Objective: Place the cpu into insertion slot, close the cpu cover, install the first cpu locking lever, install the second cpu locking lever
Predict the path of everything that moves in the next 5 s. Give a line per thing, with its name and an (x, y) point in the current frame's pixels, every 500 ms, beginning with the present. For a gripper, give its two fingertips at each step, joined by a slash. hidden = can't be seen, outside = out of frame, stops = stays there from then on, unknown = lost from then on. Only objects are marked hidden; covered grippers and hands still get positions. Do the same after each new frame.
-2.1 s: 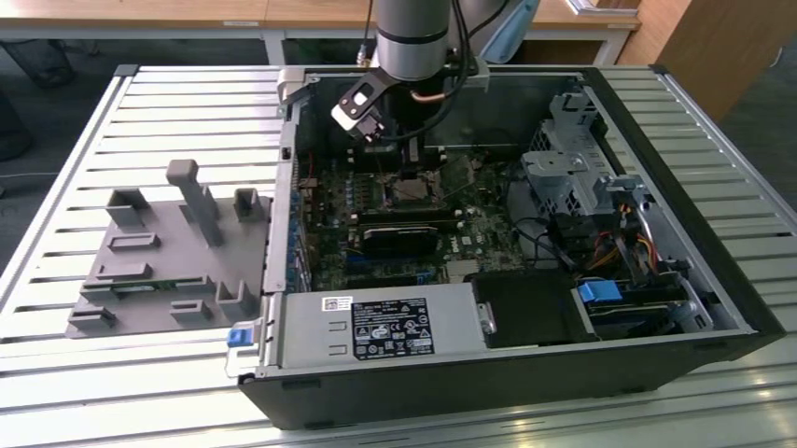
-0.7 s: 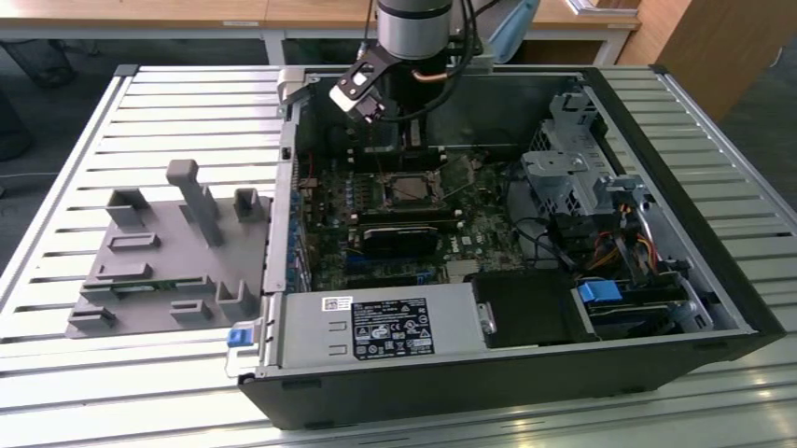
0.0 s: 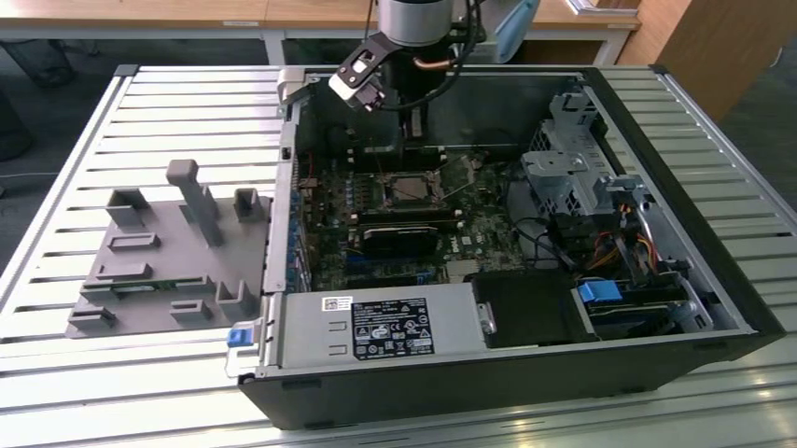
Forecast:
gripper: (410, 163)/(410, 162) (410, 166)/(410, 166) (412, 167)/(411, 167) (418, 166)/(418, 166) (425, 166)/(425, 166) (431, 166)/(431, 166) (433, 167)/(433, 166) (438, 167)/(438, 166) (445, 167)/(445, 166) (453, 166)/(453, 166) (458, 167)/(458, 167)

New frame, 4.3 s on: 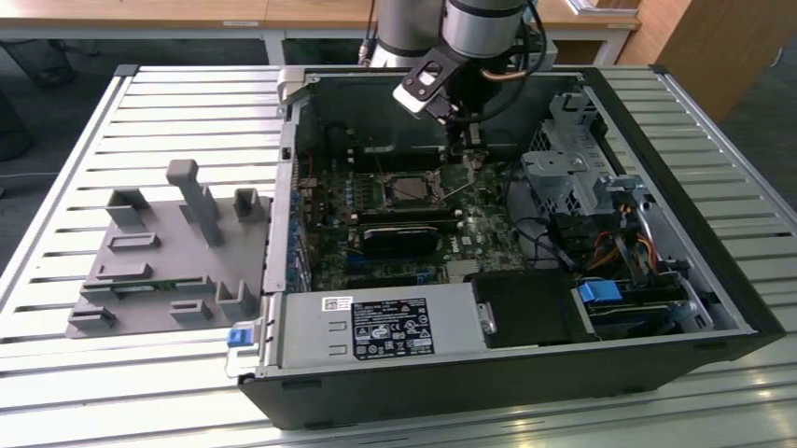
gripper: (450, 166)/(450, 166) (457, 167)/(457, 166) (460, 167)/(460, 167) (464, 168)/(463, 167) (466, 168)/(466, 168) (469, 168)/(469, 167) (472, 168)/(472, 167) (474, 168)/(474, 167) (476, 167)/(476, 167) stops

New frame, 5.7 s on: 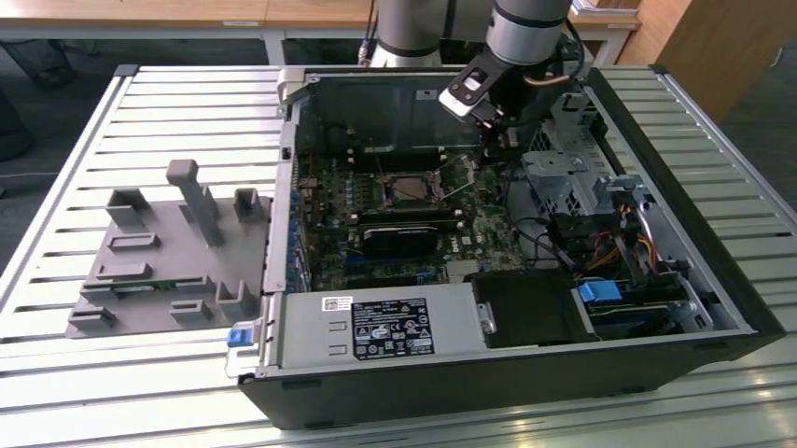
gripper: (483, 167)/(483, 167) (483, 168)/(483, 168) (483, 169)/(483, 169) (482, 171)/(482, 170) (481, 171)/(481, 171) (476, 171)/(476, 171) (470, 172)/(470, 171) (466, 172)/(466, 171) (459, 172)/(459, 172) (456, 172)/(456, 172) (453, 172)/(453, 172)

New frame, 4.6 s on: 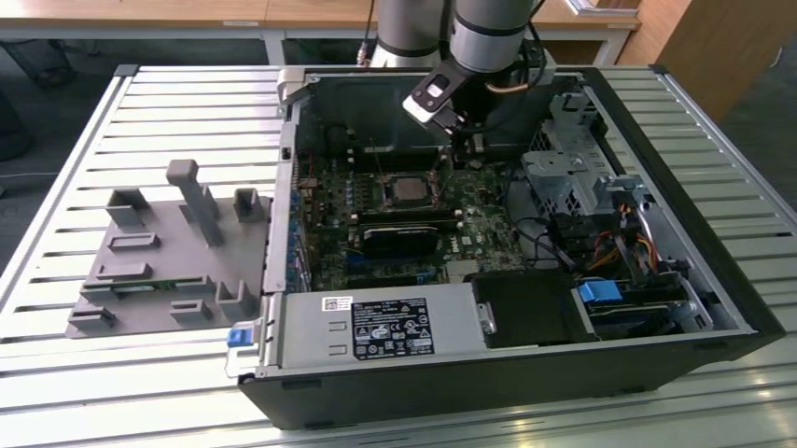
metal CPU socket cover: (441, 173) (439, 173) (438, 173) (437, 173) (437, 173) (435, 173) (430, 175) (420, 181) (411, 188) stops
gripper: (455, 172)/(455, 172) (452, 172)/(452, 172) (450, 172)/(450, 172) (448, 173)/(448, 172) (447, 173)/(447, 173) (446, 174)/(445, 174) (443, 175)/(443, 174) (438, 175)/(438, 175) (434, 176)/(434, 175) (429, 177)/(429, 176) (425, 177)/(425, 177)

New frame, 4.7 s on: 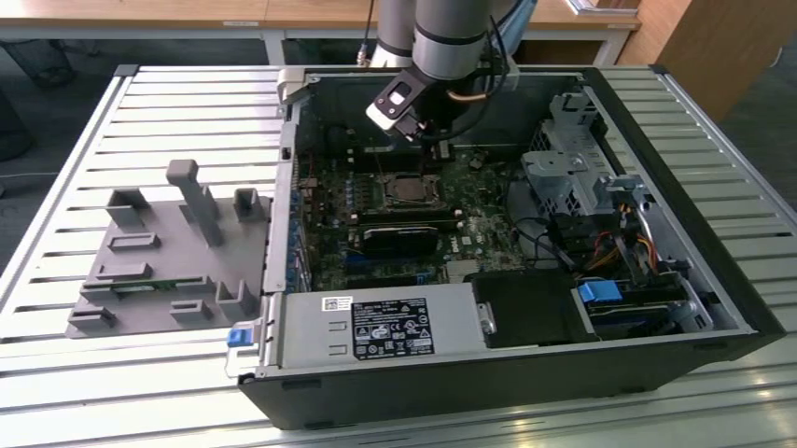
gripper: (427, 177)/(427, 176) (424, 177)/(424, 177) (420, 177)/(420, 177) (415, 177)/(415, 177) (413, 178)/(413, 177) (412, 178)/(412, 177) (411, 178)/(411, 177) (411, 177)/(411, 177) (412, 176)/(412, 175) (412, 172)/(412, 172) (413, 167)/(413, 167)

